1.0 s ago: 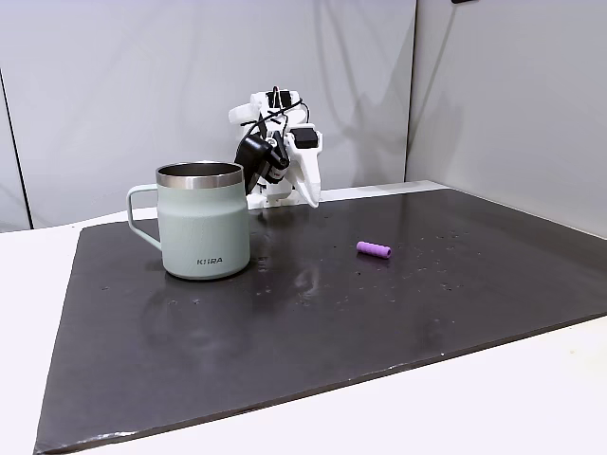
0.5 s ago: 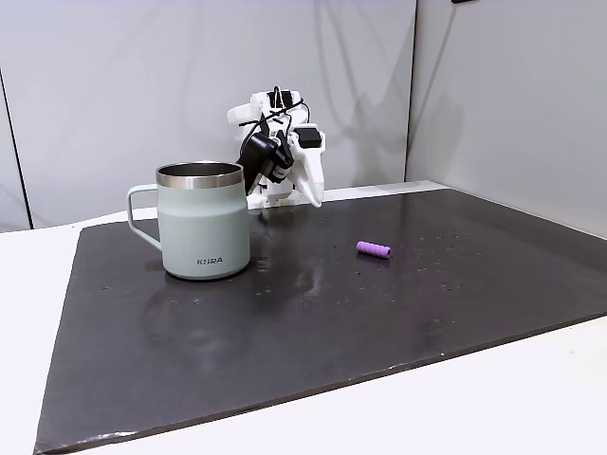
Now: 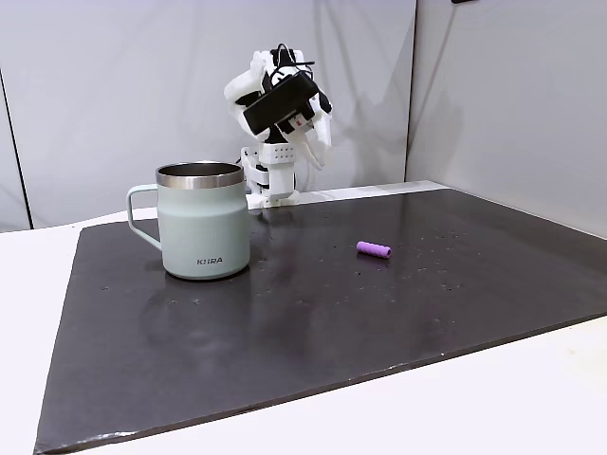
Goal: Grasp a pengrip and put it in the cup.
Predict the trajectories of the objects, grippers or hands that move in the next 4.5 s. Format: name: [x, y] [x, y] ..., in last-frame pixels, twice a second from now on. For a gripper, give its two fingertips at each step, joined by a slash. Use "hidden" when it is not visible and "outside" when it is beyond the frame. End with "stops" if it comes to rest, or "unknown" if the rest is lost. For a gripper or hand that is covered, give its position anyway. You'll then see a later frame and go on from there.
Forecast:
purple pen grip: [374, 249] [374, 249] [374, 249] [374, 249] [372, 250] [360, 241] [330, 179] [290, 122] [222, 100] [208, 118]
white robot gripper: [320, 170]/[324, 165] [321, 135]/[336, 132] [340, 183]/[361, 180] [358, 229]/[382, 224] [369, 257]/[389, 250] [371, 250]/[377, 242] [337, 185]/[344, 180] [291, 126]/[300, 123] [214, 100]/[225, 99] [197, 119]/[209, 118]

